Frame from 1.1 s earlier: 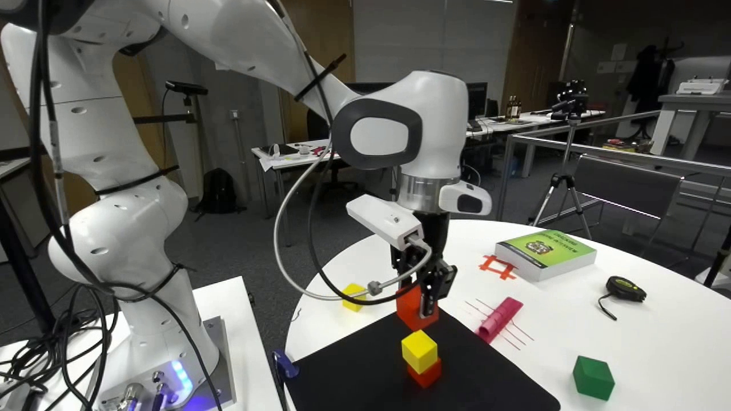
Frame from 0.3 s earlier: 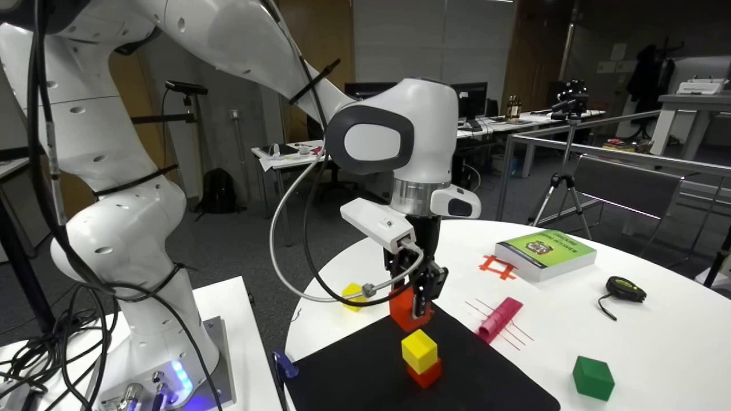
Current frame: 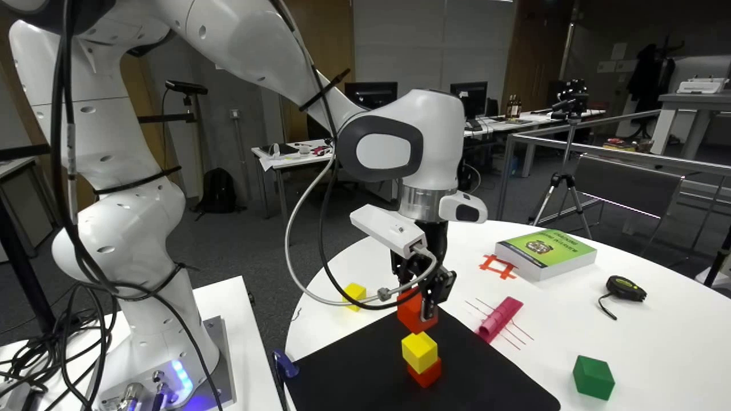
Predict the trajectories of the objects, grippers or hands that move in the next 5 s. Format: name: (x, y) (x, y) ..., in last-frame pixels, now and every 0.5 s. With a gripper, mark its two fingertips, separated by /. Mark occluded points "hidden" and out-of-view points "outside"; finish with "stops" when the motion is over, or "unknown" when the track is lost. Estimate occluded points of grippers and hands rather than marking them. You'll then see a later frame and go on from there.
orange-red cube: (417, 311) (427, 320) (428, 321) (422, 319) (418, 316) (418, 323) (417, 323) (417, 322) (421, 326) stops
gripper: (426, 320)/(406, 304) (438, 329)/(418, 313) (438, 330)/(418, 313) (432, 327)/(412, 312) (428, 324)/(409, 309) (428, 330)/(409, 315) (427, 331)/(408, 316) (427, 329)/(408, 314) (431, 334)/(411, 319) stops

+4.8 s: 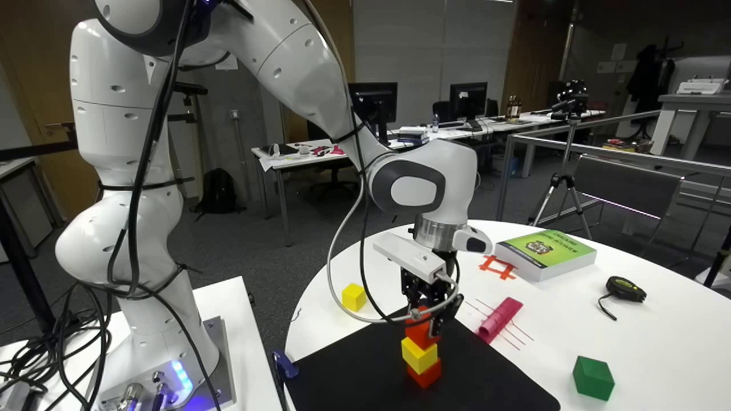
gripper: (432, 336)/(413, 321) (432, 336)/(413, 321) (433, 338)/(413, 323) (432, 338)/(413, 323) (431, 339)/(412, 324) (433, 340)/(410, 322) (439, 340)/(407, 315) (440, 335)/(408, 310) (435, 301)/(402, 282) (398, 294)/(370, 277) (381, 297)/(353, 283)

